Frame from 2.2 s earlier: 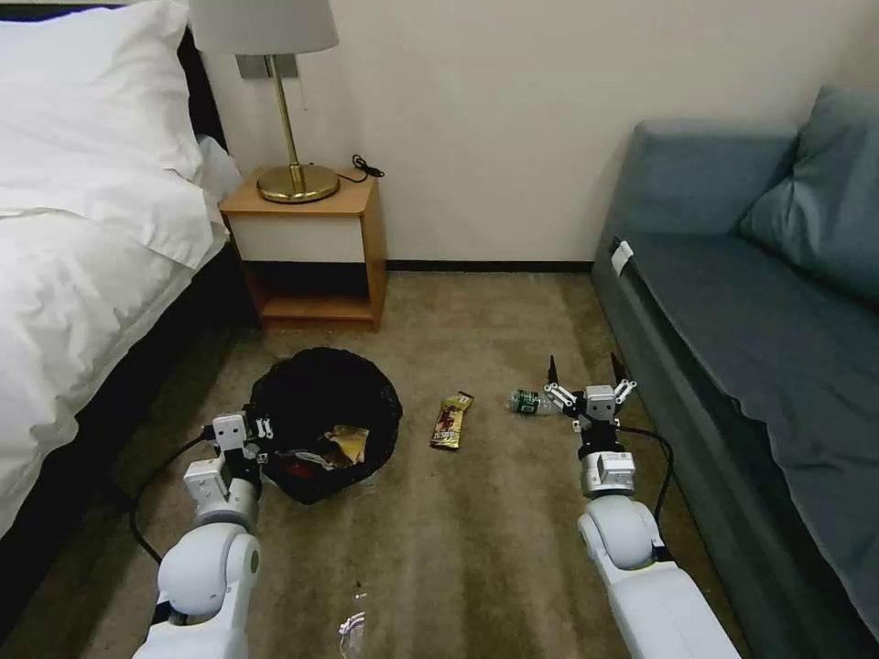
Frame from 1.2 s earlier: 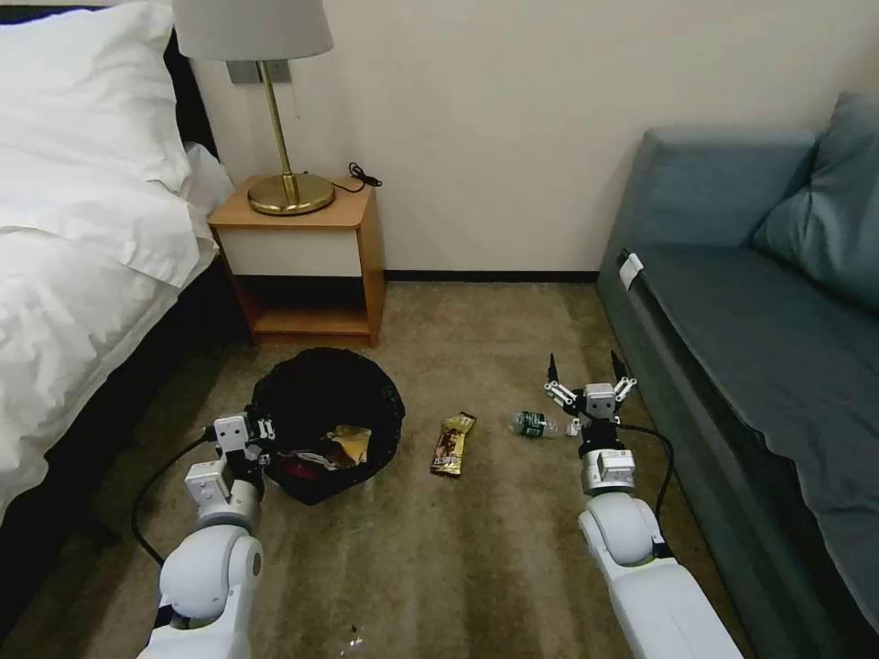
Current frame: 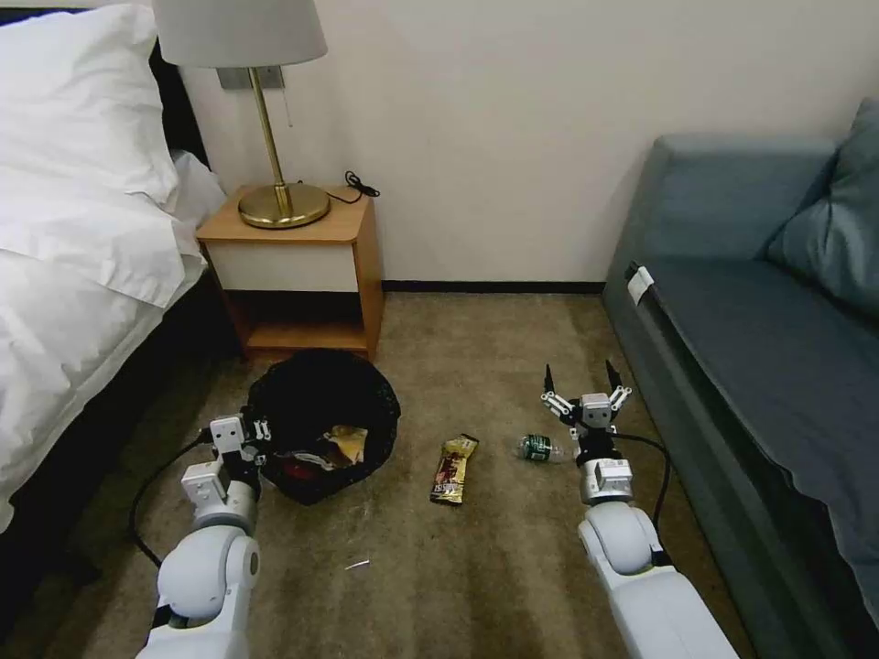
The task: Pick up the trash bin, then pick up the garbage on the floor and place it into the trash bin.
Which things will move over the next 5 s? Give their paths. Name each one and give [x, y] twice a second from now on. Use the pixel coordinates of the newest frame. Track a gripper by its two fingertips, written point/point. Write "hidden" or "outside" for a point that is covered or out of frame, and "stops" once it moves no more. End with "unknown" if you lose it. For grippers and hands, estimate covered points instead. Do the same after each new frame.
robot's left gripper: [258, 407]/[261, 406] [257, 398]/[260, 398] [267, 392]/[270, 392] [260, 400]/[263, 400] [251, 402]/[254, 401] [251, 403]/[254, 403] [253, 406]/[256, 405] [255, 405]/[258, 405] [253, 408]/[256, 408] stops
robot's right gripper: [608, 362]/[549, 367] [604, 357]/[546, 366] [578, 365]/[535, 393] [550, 380]/[520, 417] [518, 410]/[506, 453] [533, 416]/[522, 458] [538, 414]/[530, 455] [549, 421]/[542, 461] [556, 420]/[545, 458] [554, 446]/[537, 481] [553, 451]/[541, 472]

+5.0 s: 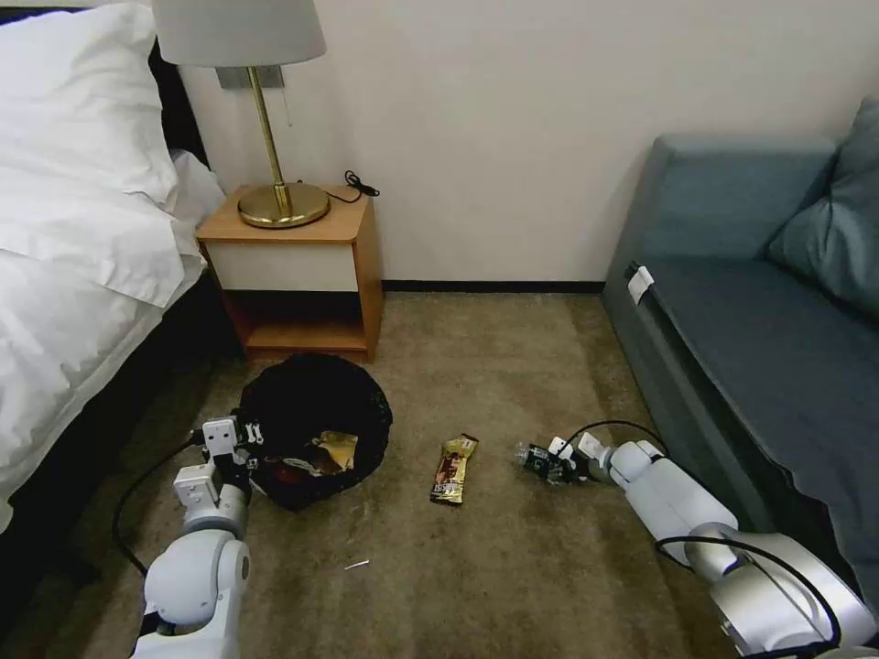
trash bin with black liner: [316, 430] [324, 428] [332, 427] [340, 425] [353, 422] [358, 420] [351, 420] [337, 417] [329, 414] [336, 411] [336, 411]
plastic bottle with green label: [548, 461] [497, 406] [446, 351] [398, 313] [359, 341] [343, 390] [343, 443] [322, 446] [311, 443] stops
robot's left gripper: [249, 410]/[252, 410] [252, 412]/[255, 411] [267, 409]/[270, 408] [276, 405]/[279, 405] [292, 400]/[295, 400] [296, 399]/[299, 398] [292, 397]/[295, 397] [274, 401]/[277, 400] [261, 393]/[264, 392] [272, 394]/[275, 393] [269, 391]/[272, 390]
robot's right gripper: [553, 451]/[541, 472] [537, 431]/[532, 438] [483, 349]/[475, 355] [399, 306]/[388, 313] [347, 343]/[336, 350] [346, 353]/[321, 372] [359, 344]/[309, 382] [451, 295]/[400, 315] [480, 377]/[434, 386] [480, 425]/[437, 435] [487, 448]/[445, 455]

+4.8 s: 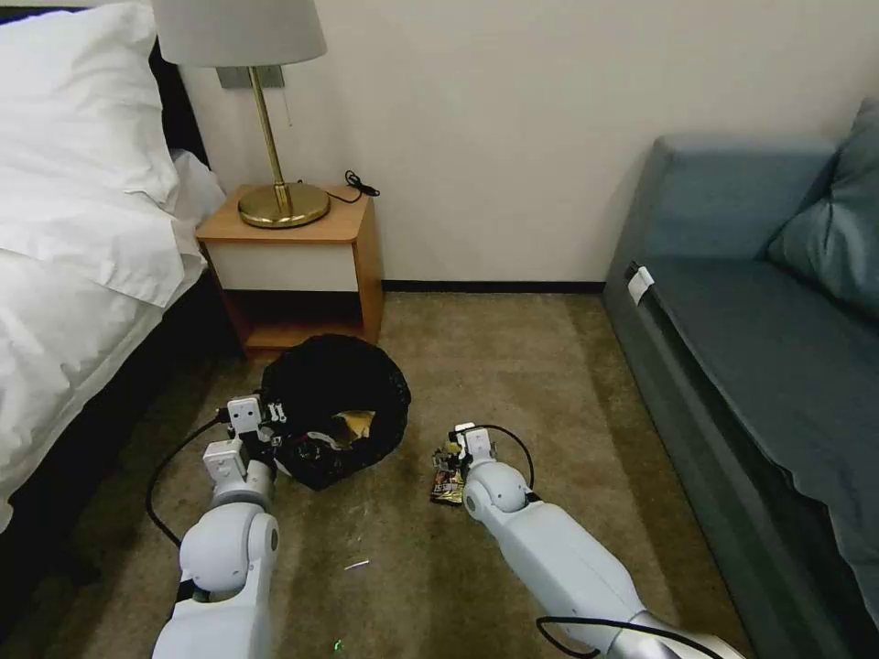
yellow snack wrapper: [453, 470] [453, 470] [453, 470] [453, 470] [453, 470] [453, 470] [454, 464] [455, 456] [455, 438] [470, 376] [452, 301]
robot's left gripper: [271, 391]/[274, 391] [271, 393]/[274, 392] [277, 394]/[280, 393] [279, 398]/[282, 398] [275, 402]/[278, 401] [275, 401]/[278, 401] [273, 402]/[276, 401] [274, 400]/[277, 400] [273, 407]/[276, 406] [278, 410]/[281, 409] [287, 392]/[290, 392]
robot's right gripper: [480, 442]/[438, 451] [481, 451]/[440, 458] [471, 464]/[431, 474] [470, 458]/[431, 469] [467, 459]/[429, 471] [471, 460]/[432, 473] [465, 466]/[434, 477] [455, 468]/[444, 472] [450, 461]/[450, 461] [468, 397]/[468, 397] [449, 319]/[449, 319]

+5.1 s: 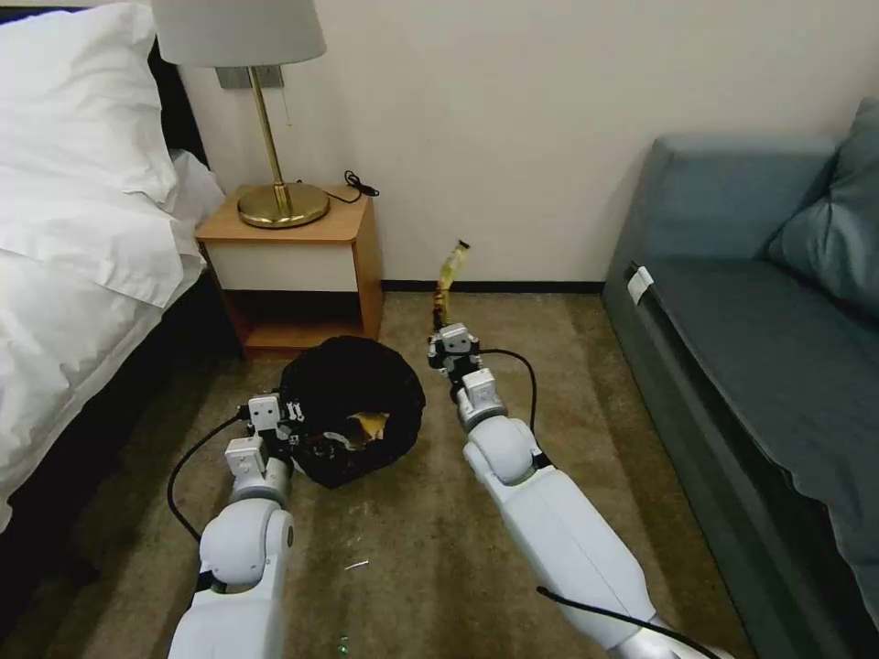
trash bin with black liner: [352, 410] [354, 412] [355, 408] [353, 413] [359, 411] [355, 408] [350, 400] [348, 398] [346, 404] [346, 424] [336, 428]
plastic bottle with green label: [328, 441] [332, 442] [334, 439] [331, 443] [339, 442] [337, 440] [332, 433] [330, 430] [330, 435] [338, 456] [332, 457]
yellow snack wrapper: [446, 287] [396, 308] [377, 326] [365, 347] [354, 402] [343, 416] [337, 406] [335, 402] [333, 407] [338, 428] [332, 432]
robot's left gripper: [289, 390]/[292, 390] [292, 390]/[295, 390] [294, 386]/[297, 386] [289, 392]/[292, 391] [299, 389]/[302, 389] [293, 389]/[295, 389] [287, 382]/[290, 382] [285, 378]/[288, 377] [284, 381]/[286, 380] [285, 405]/[287, 404] [276, 413]/[278, 412]
robot's right gripper: [437, 314]/[437, 314] [388, 339]/[388, 339] [368, 357]/[368, 357] [362, 368]/[353, 373] [367, 358]/[329, 380] [405, 324]/[350, 351] [544, 287]/[483, 297] [601, 303]/[539, 304] [618, 305]/[555, 304] [639, 314]/[575, 312] [629, 319]/[566, 318]

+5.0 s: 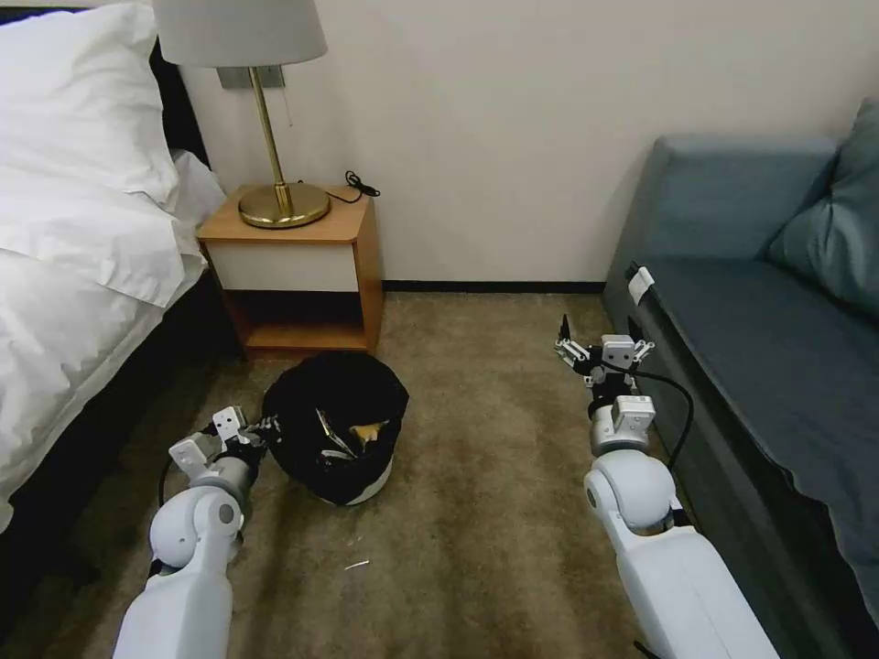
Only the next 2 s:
trash bin with black liner: [336, 428] [327, 424] [319, 423] [313, 428] [313, 428]
yellow snack wrapper: [332, 432] [325, 427] [318, 426] stops
robot's left gripper: [276, 413]/[278, 412] [268, 408]/[270, 407] [261, 410]/[271, 404] [242, 409]/[274, 393] [192, 371]/[250, 360]
robot's right gripper: [629, 319]/[566, 318] [631, 321]/[567, 321] [631, 323]/[567, 323] [632, 319]/[568, 320] [653, 329]/[589, 324]

